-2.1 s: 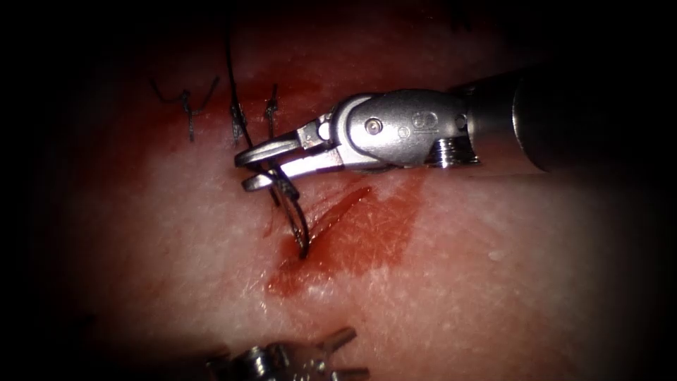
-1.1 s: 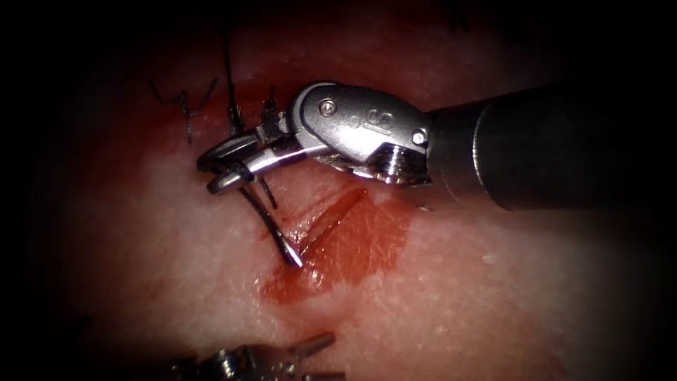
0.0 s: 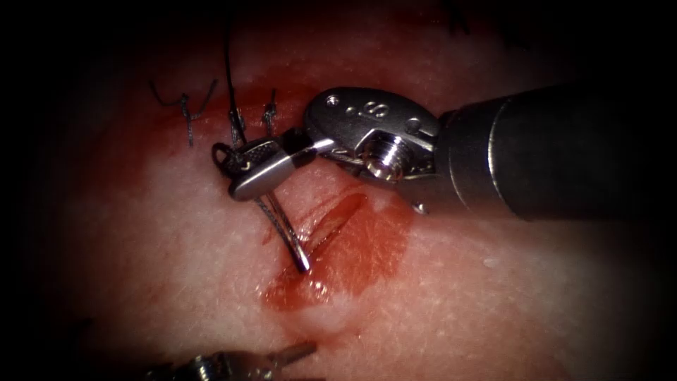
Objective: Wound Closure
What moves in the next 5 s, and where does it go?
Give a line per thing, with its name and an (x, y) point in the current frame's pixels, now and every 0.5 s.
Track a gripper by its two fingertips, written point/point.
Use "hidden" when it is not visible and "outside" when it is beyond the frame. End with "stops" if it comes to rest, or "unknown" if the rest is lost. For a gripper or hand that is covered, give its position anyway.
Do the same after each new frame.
curved suture needle: (289, 239) (295, 250) (303, 261) (319, 301) (320, 299) (315, 277) (314, 272) (314, 263) (331, 275) (345, 328) (280, 349)
black suture thread: (237, 142) (240, 145) (241, 148) (252, 168) (251, 163) (252, 159) (252, 159) (251, 150) (267, 163) (277, 188) (275, 203)
left gripper: (316, 347)/(326, 380) (311, 350)/(321, 380) (310, 353)/(319, 380) (308, 353)/(318, 380) (303, 349)/(308, 372) (306, 308)/(318, 342) (332, 289)/(353, 335) (360, 286)/(373, 312) (379, 309)/(390, 331) outside outside
right gripper: (225, 169)/(233, 194) (229, 186)/(234, 207) (242, 207)/(246, 221) (277, 267)/(281, 283) (289, 213)/(303, 243) (327, 128)/(346, 168) (346, 99)/(355, 158) (354, 117)/(363, 178) (354, 135)/(363, 195) (355, 155)/(362, 203) (352, 200)/(367, 254)

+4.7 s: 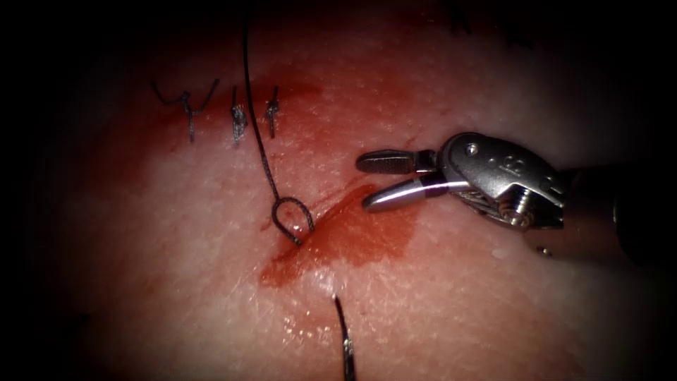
curved suture needle: (348, 360) (235, 342) (157, 328) (138, 313) (160, 301) hidden hidden hidden hidden hidden hidden
black suture thread: (278, 201) (272, 205) (262, 212) (258, 219) (260, 225) (249, 230) (237, 236) (230, 240) (232, 245) (256, 254) (270, 259)
right gripper: (355, 163)/(363, 204) (350, 224)/(370, 287) (318, 262)/(335, 322) (309, 291)/(315, 326) (337, 310)/(338, 334) (326, 295)/(331, 342) (314, 281)/(324, 351) (320, 296)/(327, 347) (330, 331)/(331, 342) (316, 362)/(317, 367) (304, 346)/(312, 377)

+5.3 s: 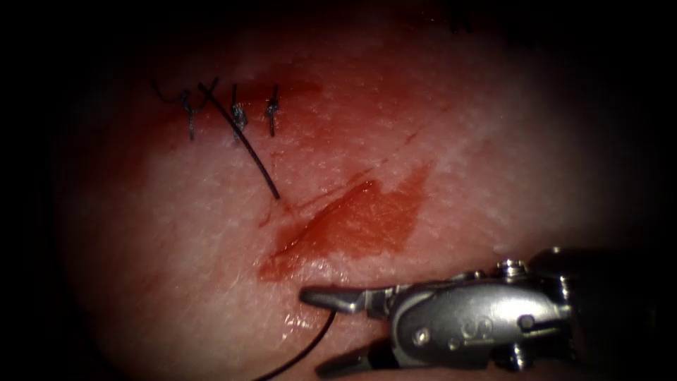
black suture thread: (270, 259) (277, 268) (259, 286) (212, 296) (207, 292) (202, 283) (202, 280) (194, 274) stops
right gripper: (300, 294)/(316, 370) (311, 346)/(313, 369) (336, 214)/(346, 311) (278, 170)/(261, 236) (242, 166)/(238, 186) (237, 156)/(234, 166) (277, 146)/(272, 184) (348, 139)/(339, 219) (361, 142)/(351, 223) (359, 152)/(350, 232) (357, 159)/(349, 240)

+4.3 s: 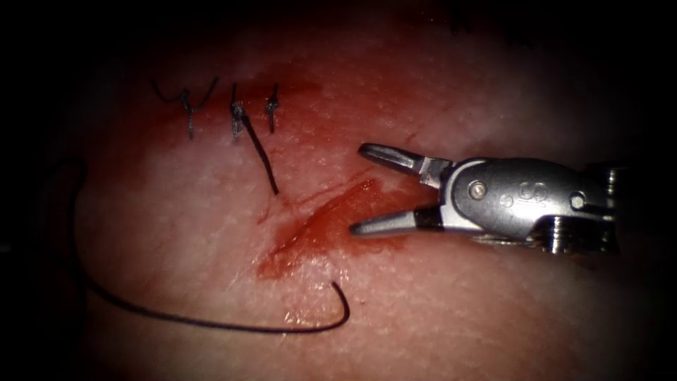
curved suture needle: hidden hidden hidden (60, 373) (63, 372) (77, 369) (91, 366) (107, 361) (109, 364) hidden hidden
black suture thread: (193, 273) (193, 273) (193, 273) (193, 273) (195, 272) (205, 267) (216, 261) (239, 238) (250, 224) (261, 220) (264, 225)
left gripper: outside outside (81, 208)/(88, 224) (65, 206)/(86, 242) (45, 177)/(89, 243) (93, 182)/(123, 228) (141, 186)/(156, 213) (208, 184)/(218, 202) (245, 193)/(254, 210) (257, 219)/(268, 235) (250, 248)/(262, 264)
right gripper: (360, 149)/(350, 230) (358, 156)/(349, 237) (356, 163)/(348, 244) (355, 169)/(347, 248) (350, 172)/(343, 252) (339, 179)/(334, 261) (328, 186)/(324, 270) (270, 254)/(270, 298) (223, 284)/(224, 299) (220, 230)/(219, 247) (243, 186)/(236, 223)

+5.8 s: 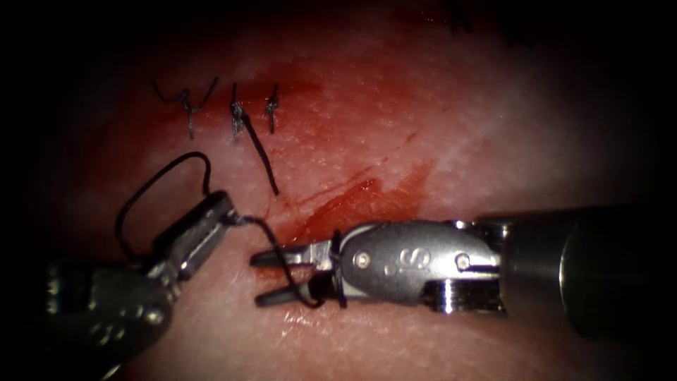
curved suture needle: (112, 371) (119, 359) (117, 363) (116, 364) (119, 360) stops
black suture thread: (245, 223) (239, 221) (234, 218) (236, 212) (237, 201) (233, 192) (235, 188) (237, 186) (234, 185) (230, 194) (222, 202)
left gripper: (224, 194)/(234, 214) (232, 187)/(241, 206) (233, 214)/(242, 231) (248, 224)/(258, 238) (255, 210)/(265, 223) (246, 194)/(255, 207) (251, 185)/(260, 197) (256, 183)/(264, 197) (249, 188)/(257, 204) (233, 181)/(242, 198) (214, 161)/(223, 178)
right gripper: (251, 260)/(256, 302) (217, 284)/(229, 326) (217, 251)/(226, 295) (242, 186)/(237, 243) (249, 134)/(231, 203) (238, 117)/(214, 183) (248, 108)/(220, 172) (246, 100)/(225, 144) (233, 104)/(225, 119) (255, 145)/(247, 159) (293, 204)/(284, 218)

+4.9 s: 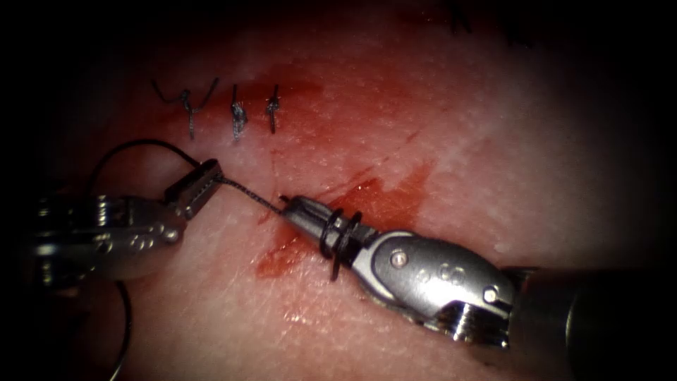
curved suture needle: (118, 361) (126, 338) (134, 315) (138, 287) (142, 258) (145, 229) (146, 226) (144, 232) (146, 218) (157, 201) (172, 239)
black suture thread: (224, 206) (214, 185) (203, 163) (208, 156) (217, 152) (226, 149) (223, 166) (223, 178) (225, 185) (231, 197) (254, 185)
left gripper: (214, 161)/(223, 178) outside outside outside outside outside outside outside (130, 182)/(140, 200) (183, 231)/(193, 251) (245, 233)/(256, 253)
right gripper: (291, 199)/(282, 214) (301, 222)/(293, 237) (311, 245)/(303, 261) (320, 256)/(311, 272) (328, 264)/(320, 280) (337, 272)/(328, 287) (343, 277)/(323, 329) (346, 273)/(323, 353) (301, 247)/(292, 303) (226, 204)/(223, 221) (201, 149)/(200, 167)

